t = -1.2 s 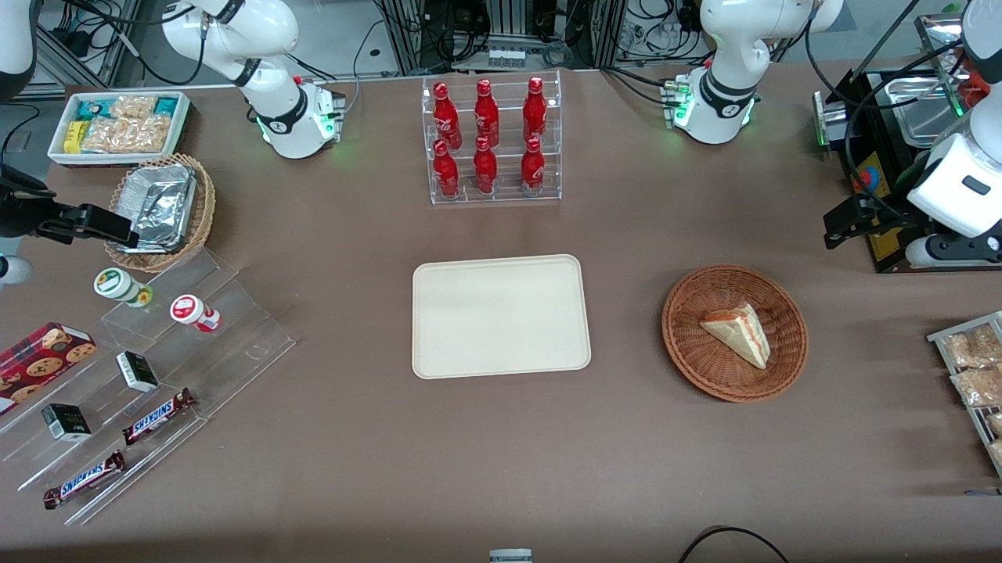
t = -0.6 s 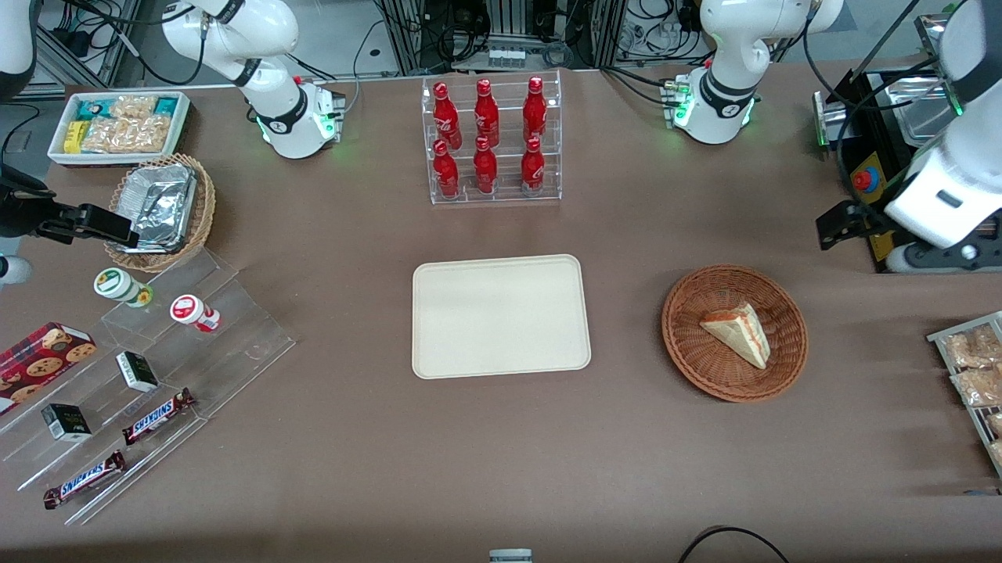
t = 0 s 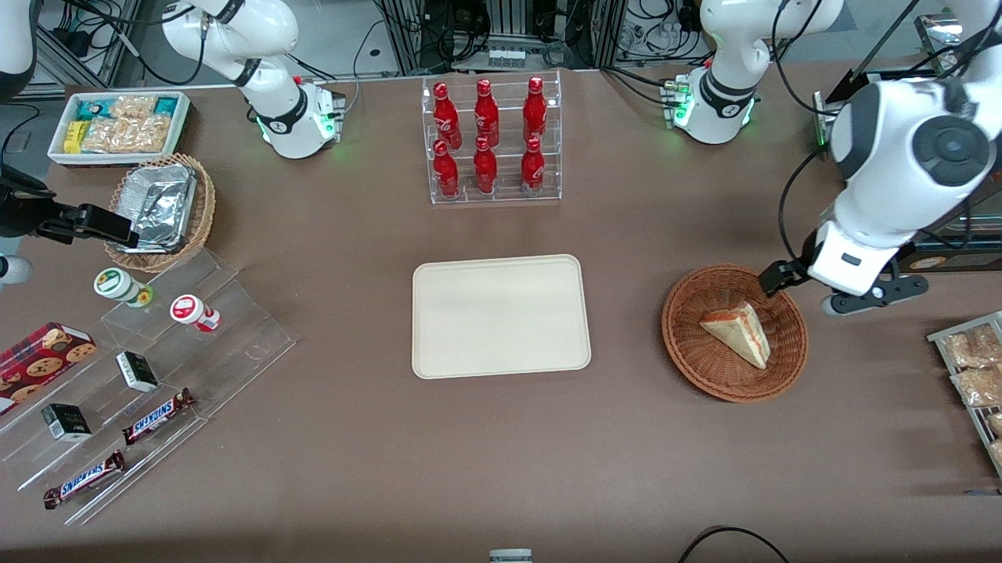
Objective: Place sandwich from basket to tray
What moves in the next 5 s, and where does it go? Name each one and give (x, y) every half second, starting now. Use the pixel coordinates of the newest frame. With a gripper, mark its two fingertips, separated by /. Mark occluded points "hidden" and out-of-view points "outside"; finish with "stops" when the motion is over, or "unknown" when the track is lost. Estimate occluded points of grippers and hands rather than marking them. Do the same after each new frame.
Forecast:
triangular sandwich: (741, 333) (741, 333) (741, 333) (741, 333) (741, 334) (743, 335) (724, 322) (614, 306) (543, 305) (524, 306) (504, 306)
gripper: (770, 292)/(821, 278) (752, 303)/(791, 281) (740, 321)/(770, 295) (730, 326)/(759, 301) (730, 327)/(750, 308) (741, 326)/(748, 319) (727, 304)/(733, 300) (600, 277)/(607, 275) (532, 283)/(539, 282) (508, 289)/(515, 288) (498, 285)/(504, 285)

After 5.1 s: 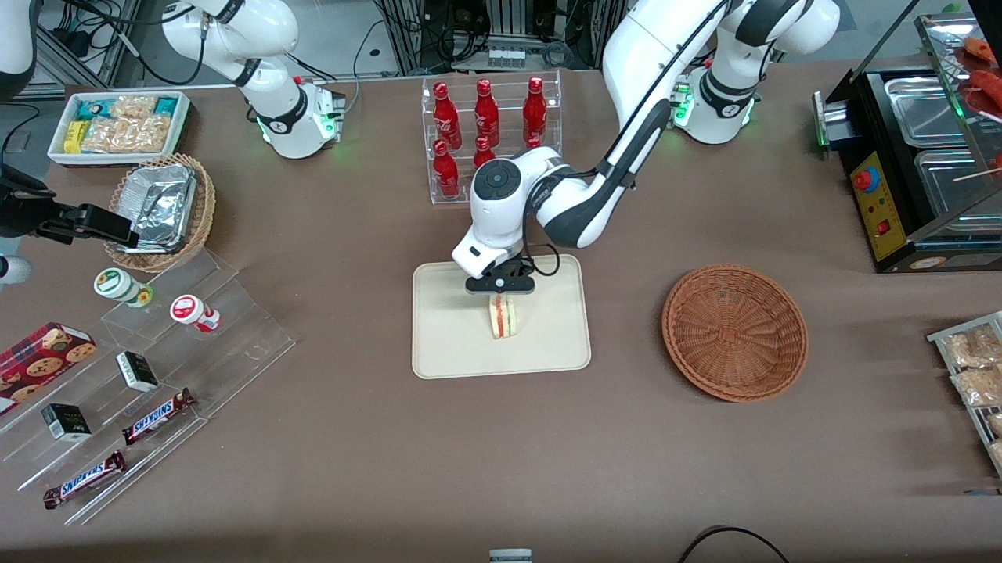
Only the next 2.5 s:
gripper: (499, 286)/(505, 285) (488, 286)/(517, 285) (521, 284)/(569, 274) (639, 258)/(695, 249) (751, 229)/(814, 226) (803, 222)/(867, 223)

